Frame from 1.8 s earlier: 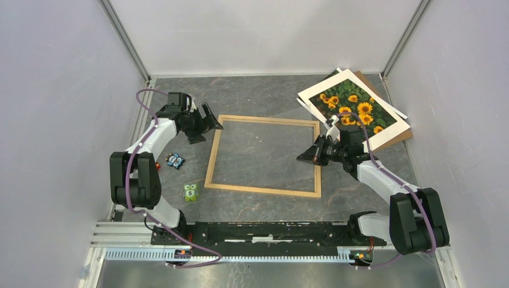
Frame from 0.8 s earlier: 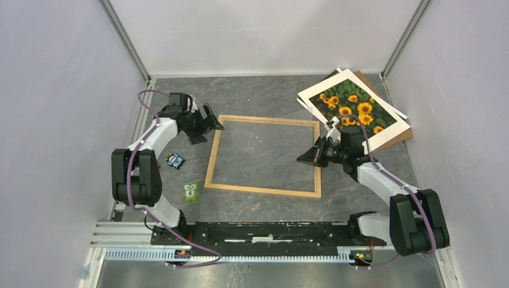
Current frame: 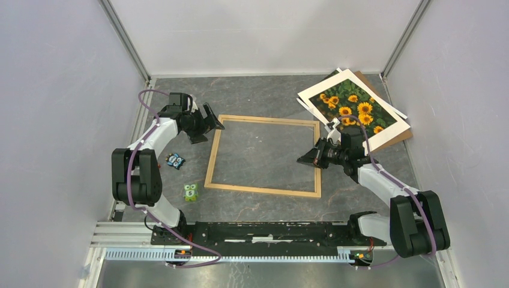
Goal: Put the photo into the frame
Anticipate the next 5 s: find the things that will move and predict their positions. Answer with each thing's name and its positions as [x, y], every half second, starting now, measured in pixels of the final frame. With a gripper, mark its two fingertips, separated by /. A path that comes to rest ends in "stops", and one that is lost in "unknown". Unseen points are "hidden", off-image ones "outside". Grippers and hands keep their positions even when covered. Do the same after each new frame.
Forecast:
robot's left gripper: [208, 138]/[223, 128] [208, 138]/[224, 128] [208, 138]/[224, 128] [209, 138]/[224, 127] [211, 138]/[225, 128] [218, 138]/[232, 128] [218, 139]/[233, 129] [216, 140]/[231, 130] [217, 140]/[232, 130] [220, 140]/[235, 131] [214, 142]/[230, 133]
robot's right gripper: [298, 160]/[298, 160] [297, 159]/[297, 159] [296, 159]/[296, 159] [296, 163]/[301, 165] [302, 161]/[314, 162] [311, 158]/[324, 158] [308, 150]/[315, 151] [305, 141]/[312, 141] [305, 121]/[313, 121] [304, 127]/[313, 127] [303, 126]/[313, 127]

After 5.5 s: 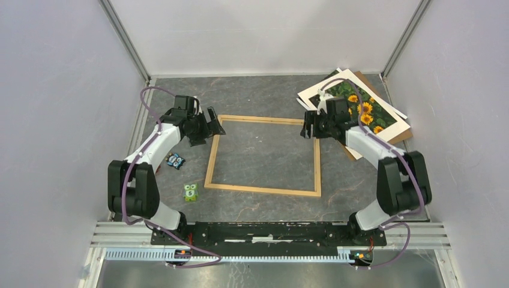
robot's left gripper: [206, 141]/[224, 133] [208, 151]/[225, 142] [217, 135]/[230, 122] [211, 119]/[227, 108] [226, 117]/[245, 110] [234, 121]/[253, 115] [237, 121]/[255, 115] stops
robot's right gripper: [302, 133]/[316, 132] [314, 159]/[329, 159] [303, 166]/[316, 166] [297, 172]/[312, 170] [325, 138]/[343, 131] [344, 139]/[350, 131] [346, 143]/[351, 136] [346, 147]/[351, 140] [348, 148]/[353, 142] [351, 149]/[355, 143] [357, 141]/[357, 141]

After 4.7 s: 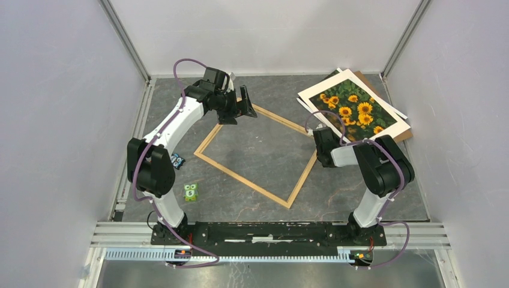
white mat border: [354, 111] [331, 102] [238, 106] [233, 106] [253, 109] [263, 129] [274, 137] [281, 135] stops
robot's left gripper: [238, 122]/[256, 116] [234, 120]/[252, 113] [204, 76]/[224, 70] [188, 75]/[210, 70] [196, 84]/[219, 79] [203, 89]/[225, 84] [212, 100]/[233, 96] [216, 119]/[237, 115] stops
robot's right gripper: [354, 146]/[354, 146] [359, 124]/[359, 124] [289, 104]/[289, 104] [283, 120]/[283, 120] [285, 131]/[285, 131] [290, 136]/[290, 136] [319, 159]/[319, 159] [318, 153]/[318, 153] [326, 141]/[344, 140] [321, 159]/[330, 164] [320, 157]/[325, 162]

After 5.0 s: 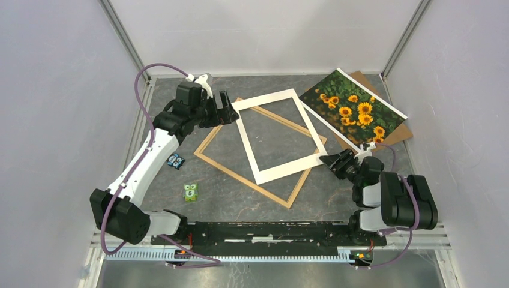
white mat border: [281, 134] [280, 132] [282, 134] [279, 139] [273, 138] [270, 129] [267, 119] [249, 120] [240, 136] [255, 149] [256, 149]
robot's left gripper: [218, 119]/[238, 116] [218, 120]/[238, 116] [217, 120]/[237, 117] [217, 121]/[237, 117] [219, 120]/[239, 117] [219, 121]/[239, 118] [216, 120]/[236, 116] [192, 112]/[214, 105] [193, 113]/[214, 106] [196, 114]/[217, 108] [198, 115]/[219, 109]
robot's right gripper: [320, 157]/[325, 162] [324, 155]/[324, 155] [330, 145]/[330, 145] [334, 152]/[334, 152] [324, 156]/[327, 158] [319, 152]/[321, 154] [322, 118]/[322, 118] [266, 100]/[266, 100] [287, 120]/[287, 120] [303, 144]/[303, 144] [306, 147]/[306, 147]

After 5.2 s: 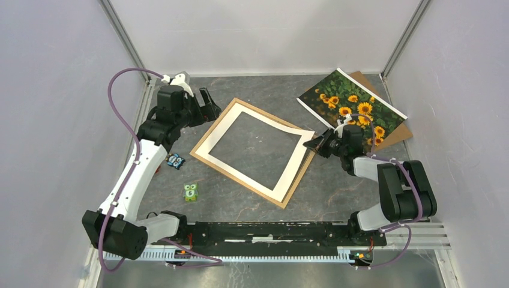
robot's left gripper: [199, 115]/[219, 109] [200, 115]/[220, 109] [201, 116]/[221, 110] [202, 116]/[222, 110] [203, 116]/[223, 110] [203, 116]/[223, 110] [206, 115]/[225, 109] [221, 121]/[241, 118] [224, 122]/[244, 119] [229, 126]/[249, 124] [231, 128]/[251, 126]
robot's right gripper: [304, 144]/[304, 144] [303, 142]/[303, 142] [302, 141]/[310, 144] [305, 144]/[316, 143] [289, 168]/[298, 166] [284, 178]/[292, 176] [294, 143]/[311, 141] [295, 144]/[310, 142] [293, 147]/[308, 145] [318, 120]/[336, 122] [356, 141]/[367, 151]

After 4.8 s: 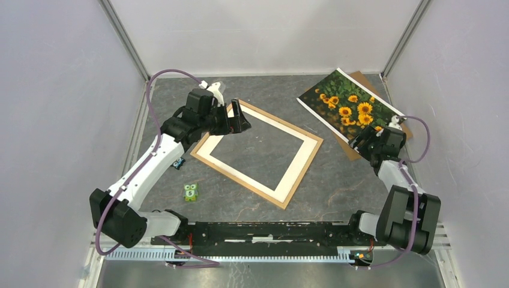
robot's left gripper: [231, 128]/[250, 125] [232, 127]/[251, 125] [234, 130]/[253, 127] [246, 134]/[264, 132] [262, 138]/[279, 134] [283, 121]/[299, 113] [294, 109]/[305, 99] [294, 104]/[304, 94] [301, 102]/[307, 94] [312, 103]/[312, 102] [307, 92]/[307, 92]
robot's right gripper: [350, 141]/[363, 150] [359, 145]/[369, 155] [362, 138]/[374, 146] [352, 130]/[365, 136] [337, 145]/[349, 150] [341, 122]/[354, 127] [345, 126]/[355, 130] [345, 126]/[355, 130] [346, 127]/[356, 130] [345, 127]/[355, 130] [344, 120]/[359, 123]

